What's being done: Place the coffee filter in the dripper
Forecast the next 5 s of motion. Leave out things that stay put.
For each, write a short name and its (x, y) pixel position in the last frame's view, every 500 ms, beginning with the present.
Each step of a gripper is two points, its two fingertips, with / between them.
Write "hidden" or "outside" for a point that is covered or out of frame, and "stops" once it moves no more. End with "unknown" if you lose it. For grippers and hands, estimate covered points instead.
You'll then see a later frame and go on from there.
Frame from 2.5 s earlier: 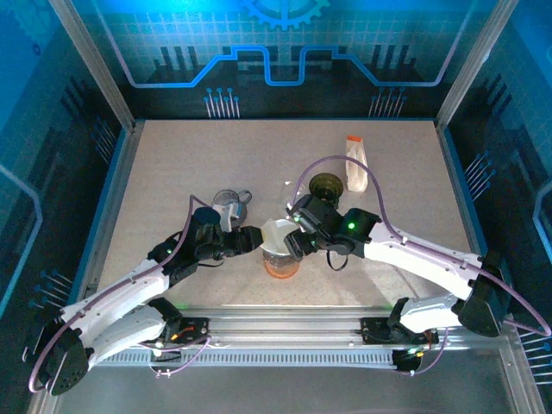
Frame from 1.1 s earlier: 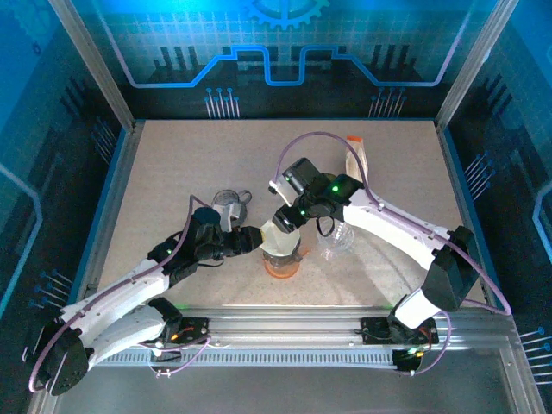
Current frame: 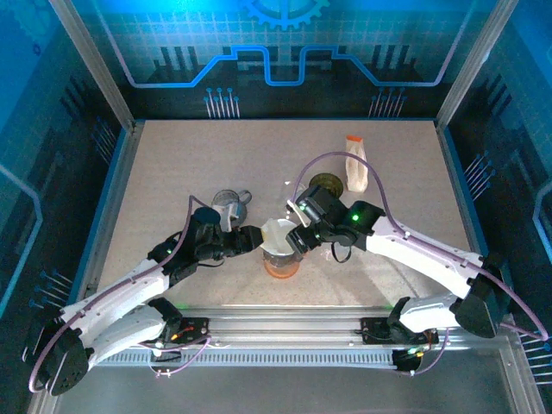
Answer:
orange glass mug: (282, 260) (282, 260) (282, 260) (282, 260) (282, 260) (282, 260) (282, 260) (282, 260) (282, 260) (280, 259) (272, 252)
grey dripper: (280, 243) (280, 243) (280, 243) (280, 243) (280, 243) (280, 243) (280, 243) (280, 243) (280, 243) (278, 242) (269, 234)
white paper coffee filter: (277, 236) (277, 236) (278, 236) (279, 236) (279, 236) (279, 236) (279, 236) (279, 236) (279, 236) (277, 235) (267, 227)
robot's left gripper: (257, 239)/(265, 236) (257, 239)/(265, 236) (256, 240)/(264, 237) (255, 240)/(265, 237) (253, 233)/(268, 228) (232, 232)/(251, 227) (216, 241)/(237, 234) (213, 244)/(234, 236) (212, 246)/(233, 237) (210, 247)/(231, 237) (207, 247)/(224, 238)
robot's right gripper: (294, 239)/(312, 225) (292, 239)/(310, 226) (295, 237)/(307, 229) (295, 234)/(316, 222) (309, 230)/(331, 218) (319, 260)/(338, 249) (309, 282)/(323, 271) (303, 284)/(312, 277) (297, 279)/(303, 274) (290, 276)/(296, 272) (280, 270)/(285, 266)

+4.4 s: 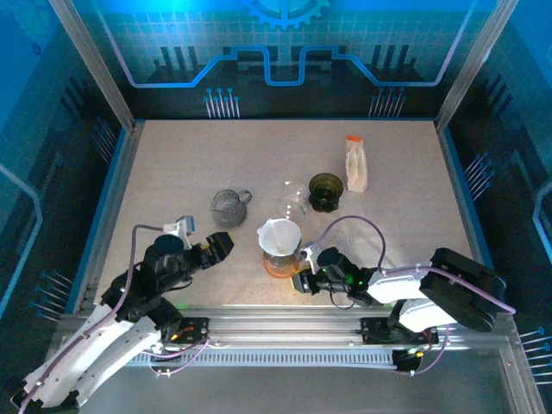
orange glass mug: (282, 260) (273, 253) (265, 244) (258, 235) (255, 232) (254, 231) (256, 230) (260, 226) (263, 222) (266, 219) (269, 217)
grey dripper: (280, 243) (271, 235) (261, 226) (254, 217) (252, 213) (251, 212) (252, 211) (256, 207) (260, 203) (263, 200) (266, 197)
white paper coffee filter: (279, 236) (269, 228) (260, 218) (253, 209) (250, 205) (249, 204) (251, 203) (254, 199) (258, 195) (261, 192) (264, 189)
robot's left gripper: (211, 247)/(232, 237) (208, 247)/(227, 238) (203, 247)/(218, 237) (203, 247)/(218, 237) (204, 250)/(218, 241) (229, 255)/(233, 251) (239, 247)/(240, 247) (244, 246)/(244, 246) (252, 239)/(252, 239) (256, 229)/(256, 229) (256, 226)/(256, 225)
robot's right gripper: (292, 277)/(298, 273) (282, 271)/(287, 268) (272, 263)/(278, 260) (265, 252)/(271, 249) (264, 245)/(271, 243) (269, 253)/(276, 251) (277, 248)/(283, 246) (306, 236)/(312, 234) (319, 240)/(326, 239) (320, 242)/(327, 241) (319, 245)/(329, 243)

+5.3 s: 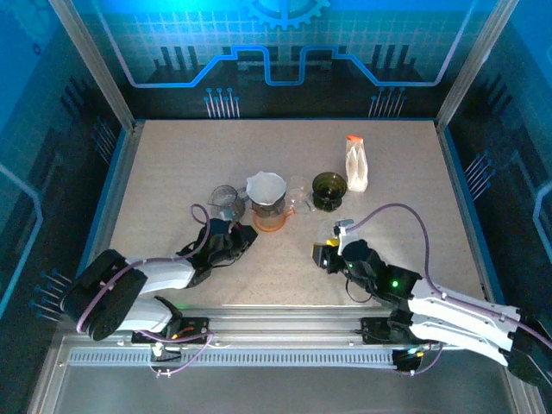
clear glass mug: (299, 195) (299, 195) (299, 195) (299, 195) (300, 194) (306, 190) (319, 185) (318, 206) (301, 248) (292, 256) (292, 257)
robot's left gripper: (256, 233)/(256, 233) (245, 238)/(249, 233) (218, 254)/(230, 240) (217, 258)/(230, 244) stops
robot's right gripper: (315, 244)/(327, 241) (309, 212)/(322, 210) (305, 210)/(318, 208) (302, 207)/(314, 204) (304, 203)/(310, 201) (304, 195)/(308, 195) (322, 175)/(325, 175) (330, 226)/(333, 225) (309, 262)/(312, 260) (302, 267)/(305, 265) (298, 271)/(308, 264)

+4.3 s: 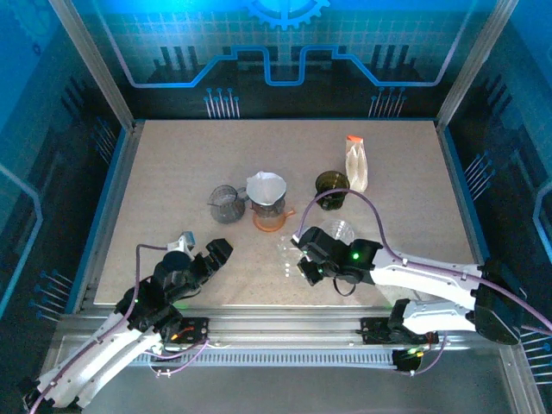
clear dripper: (336, 238) (336, 238) (336, 238) (336, 238) (336, 238) (336, 238) (334, 238) (332, 237) (329, 236) (330, 233) (328, 226)
robot's right gripper: (304, 265)/(306, 263) (300, 270)/(307, 265) (297, 269)/(312, 259) (319, 240)/(339, 234) (340, 236)/(360, 238) (332, 247)/(349, 247) (322, 257)/(341, 254) (324, 254)/(343, 251) (327, 255)/(338, 252) (335, 251)/(338, 250) (338, 240)/(340, 239)

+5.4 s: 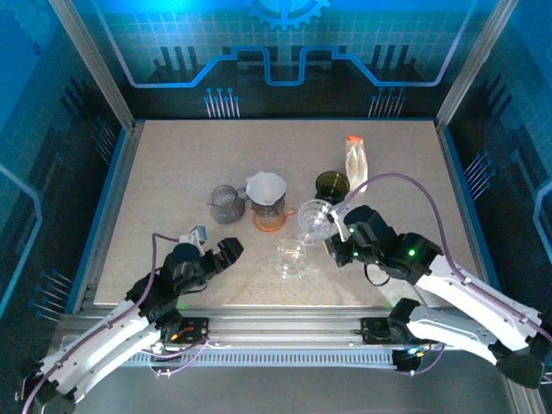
clear dripper: (317, 222) (292, 240) (291, 242) stops
robot's right gripper: (328, 241)/(331, 239) (310, 256)/(311, 254) (309, 259)/(311, 256) (309, 260)/(311, 258) (301, 265)/(318, 249) (311, 242)/(330, 229) (340, 183)/(350, 182) (353, 162)/(359, 162) (351, 155)/(356, 155) stops

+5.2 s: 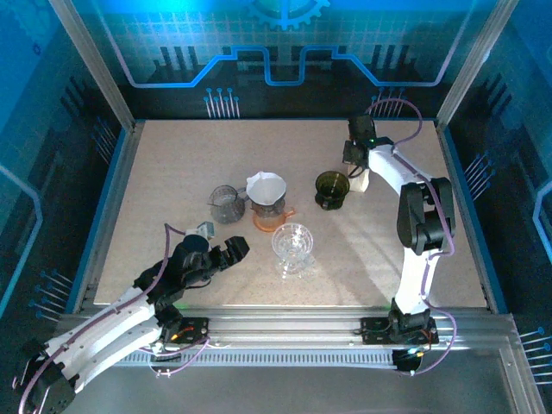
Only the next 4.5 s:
white paper coffee filter: hidden hidden hidden hidden hidden hidden hidden (359, 160) (359, 167) (342, 197)
robot's right gripper: (357, 156)/(358, 156) (360, 156)/(360, 156) (358, 156)/(364, 157) (358, 155)/(364, 156) (358, 147)/(364, 148) (360, 152)/(365, 153) (364, 158)/(364, 159) (367, 150)/(367, 150) (370, 157)/(370, 157) (352, 192)/(352, 192)

